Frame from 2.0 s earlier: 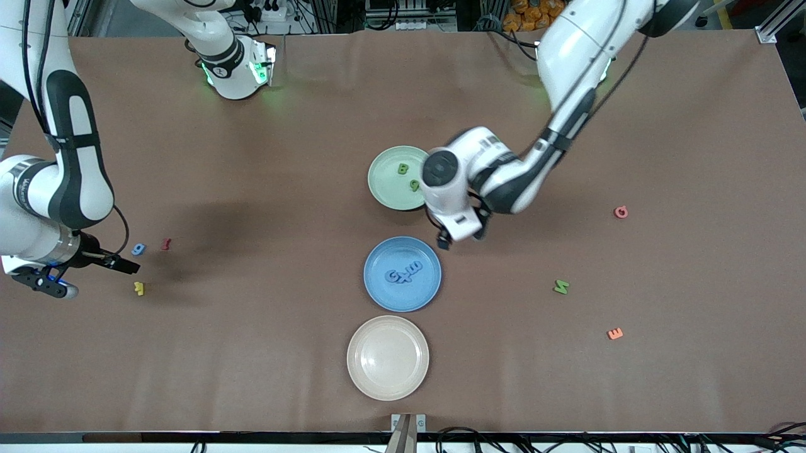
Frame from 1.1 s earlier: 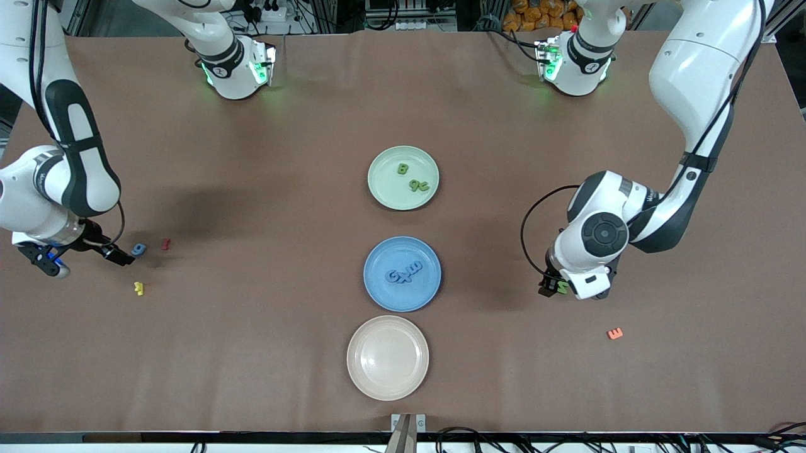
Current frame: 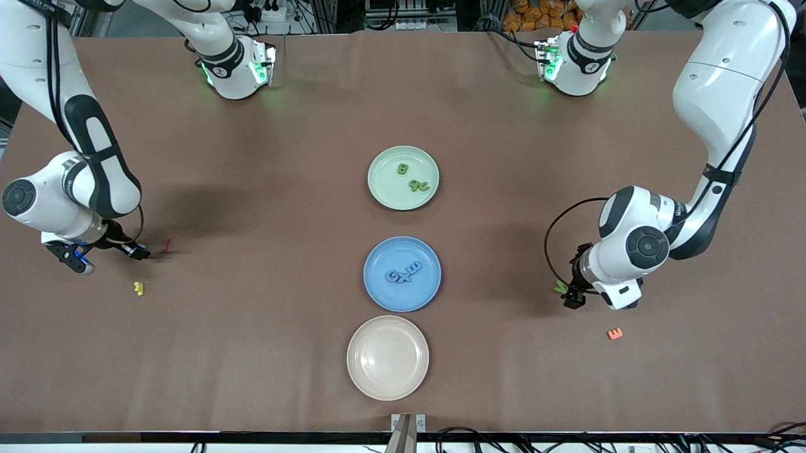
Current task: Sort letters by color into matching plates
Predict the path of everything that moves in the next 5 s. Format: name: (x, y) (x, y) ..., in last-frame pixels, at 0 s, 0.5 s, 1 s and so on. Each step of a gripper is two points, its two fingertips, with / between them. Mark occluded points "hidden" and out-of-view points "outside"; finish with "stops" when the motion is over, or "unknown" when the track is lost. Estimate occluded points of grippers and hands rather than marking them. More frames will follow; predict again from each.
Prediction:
small blue letter: (139, 249) hidden hidden hidden hidden hidden hidden hidden hidden hidden (394, 267)
robot's left gripper: (566, 298)/(573, 265) (561, 301)/(567, 269) (560, 302)/(566, 271) (560, 303)/(567, 272) (562, 306)/(568, 275) (558, 307)/(564, 276) (557, 306)/(564, 275) (557, 306)/(563, 275) (560, 300)/(563, 287) (560, 299)/(562, 288) (525, 285)/(528, 274)
robot's right gripper: (132, 243)/(147, 255) (137, 246)/(144, 251) (141, 257)/(148, 260) (146, 273)/(155, 274) (201, 286)/(211, 285) (268, 292)/(278, 288) (329, 292)/(338, 286) (373, 278)/(381, 272) (393, 267)/(411, 254) (358, 286)/(387, 265) (275, 312)/(309, 293)

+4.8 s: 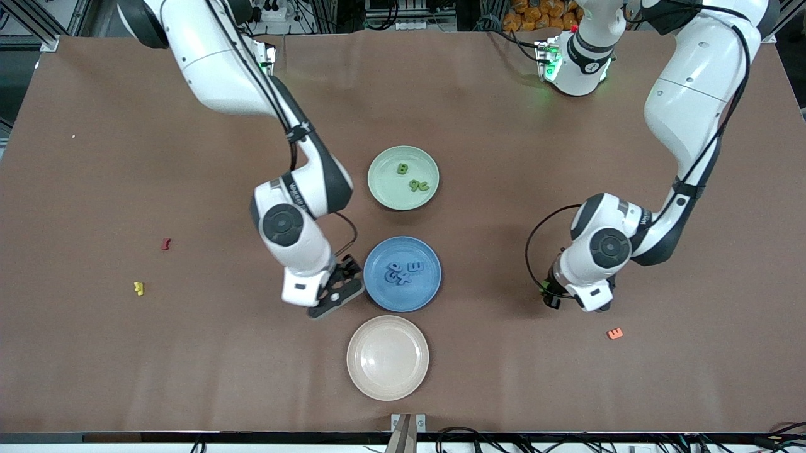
green letter N: (547, 287) hidden hidden hidden hidden (395, 179) stops
robot's left gripper: (545, 294)/(547, 283) (499, 274)/(502, 263) (450, 239)/(455, 228) (417, 210)/(422, 199) (394, 177)/(400, 168) (399, 195)/(413, 170) (457, 268)/(470, 236) (481, 276)/(498, 244) (511, 273)/(539, 249) (575, 241)/(612, 230) (615, 203)/(656, 193)
robot's right gripper: (318, 301)/(350, 281) (217, 317)/(253, 300) (128, 290)/(170, 276) (58, 240)/(107, 229) (26, 198)/(78, 199) (38, 187)/(88, 191) (29, 173)/(80, 178) (30, 177)/(82, 183) (32, 180)/(83, 187) (33, 181)/(84, 187) (40, 181)/(90, 187)

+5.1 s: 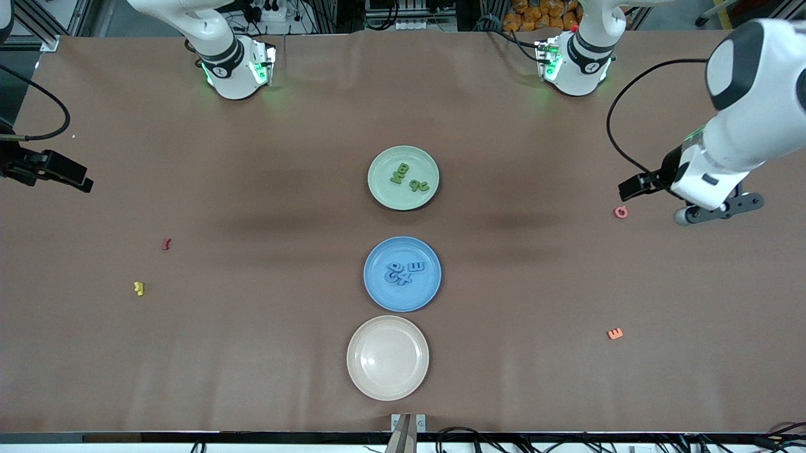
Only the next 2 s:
robot's left gripper: (624, 198)/(665, 188) (662, 187)/(709, 180) (678, 168)/(731, 167) (683, 166)/(737, 165) (685, 165)/(738, 165)

